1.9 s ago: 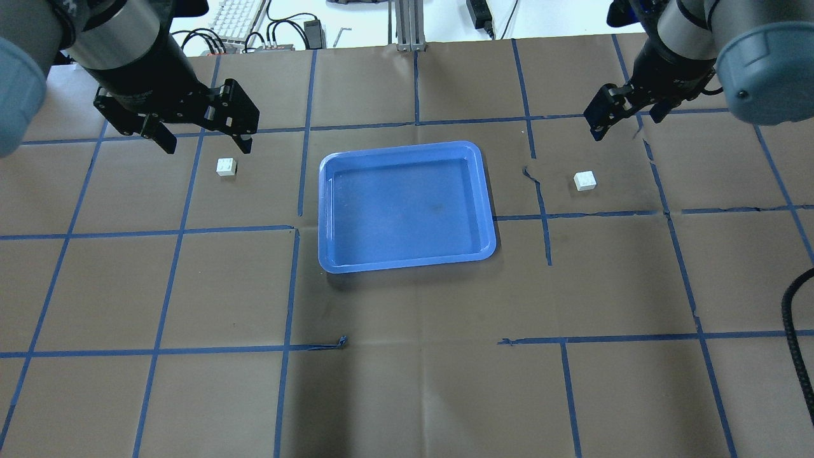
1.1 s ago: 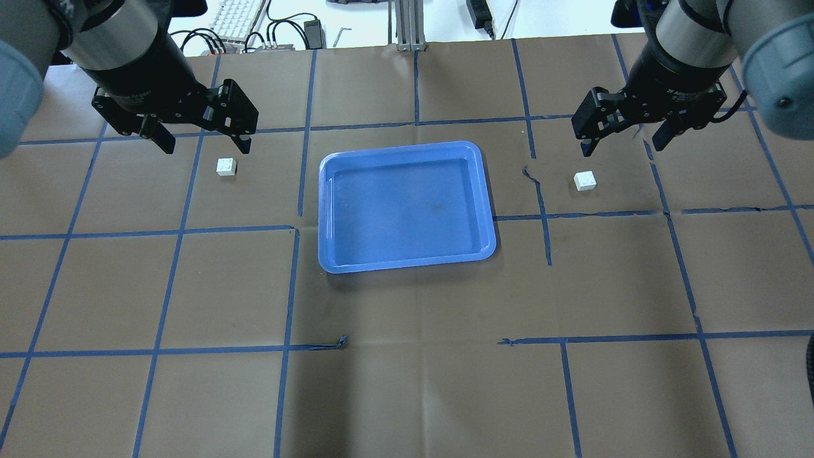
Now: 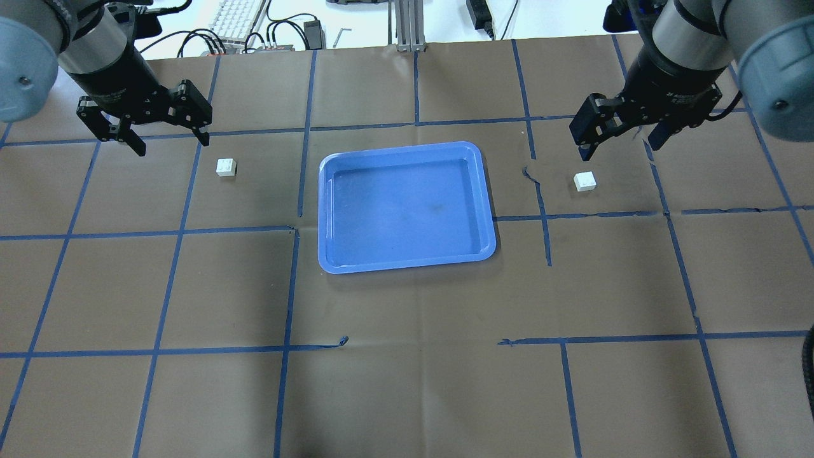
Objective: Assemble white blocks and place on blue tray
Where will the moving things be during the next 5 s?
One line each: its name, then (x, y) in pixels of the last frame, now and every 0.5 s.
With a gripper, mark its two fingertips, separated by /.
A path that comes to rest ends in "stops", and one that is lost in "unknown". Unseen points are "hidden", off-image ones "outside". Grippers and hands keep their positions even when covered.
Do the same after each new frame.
white block: (226, 167) (226, 167) (226, 167) (225, 166) (223, 166) (238, 158) (311, 172) (364, 191) (377, 201) (383, 203) (391, 207)
white block: (584, 181) (584, 181) (584, 181) (584, 181) (584, 181) (584, 181) (584, 181) (584, 181) (584, 179) (585, 175) (582, 164)
robot's left gripper: (148, 150)/(205, 141) (170, 149)/(214, 148) (194, 164)/(233, 165) (203, 169)/(236, 169) (212, 169)/(233, 170) (226, 161)/(240, 163) (305, 164)/(315, 175) (360, 190)/(361, 205) (373, 191)/(372, 207) (377, 194)/(378, 209) (390, 201)/(391, 215)
robot's right gripper: (585, 154)/(649, 145) (592, 151)/(646, 131) (603, 151)/(644, 120) (626, 155)/(647, 114) (636, 146)/(642, 102) (627, 149)/(621, 106) (613, 174)/(603, 135) (599, 197)/(588, 160) (596, 196)/(586, 164) (590, 186)/(586, 172) (592, 169)/(588, 153)

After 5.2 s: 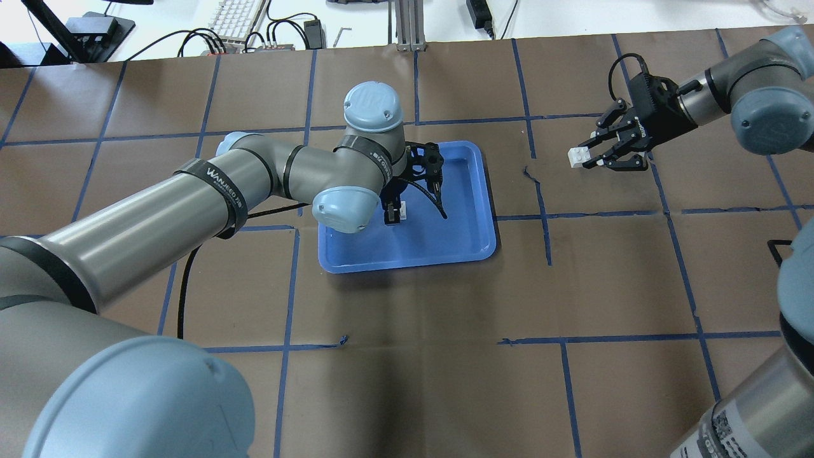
white block: (579, 156) (546, 167) (488, 176) (432, 181) (419, 188) (415, 194) (413, 200) (413, 204) (411, 207) stops
robot's left gripper: (393, 202)/(394, 219) (387, 180)/(391, 219) (327, 165)/(334, 210) (268, 166)/(285, 213) (221, 152)/(273, 177) (190, 142)/(257, 140) (182, 140)/(250, 135) stops
robot's right gripper: (585, 166)/(581, 151) (551, 178)/(549, 162) (491, 184)/(492, 169) (432, 191)/(435, 175) (423, 197)/(426, 182) (418, 202)/(421, 187) (417, 208)/(420, 194) (417, 212)/(419, 197) (415, 216)/(418, 201) stops

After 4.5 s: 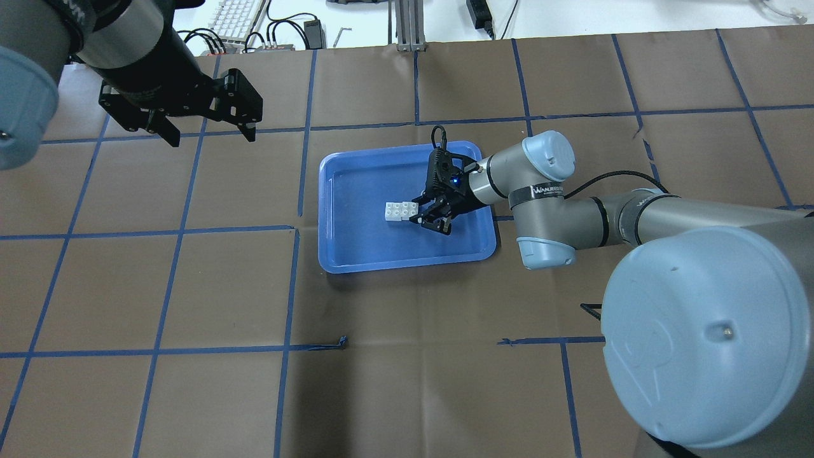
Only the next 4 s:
robot's right gripper: (414, 219)/(415, 204) (413, 219)/(415, 204) (413, 220)/(415, 203) (413, 222)/(416, 199) (420, 211)/(430, 174) (459, 187)/(486, 155) (522, 163)/(570, 144) (559, 135)/(624, 126) (566, 131)/(633, 124)

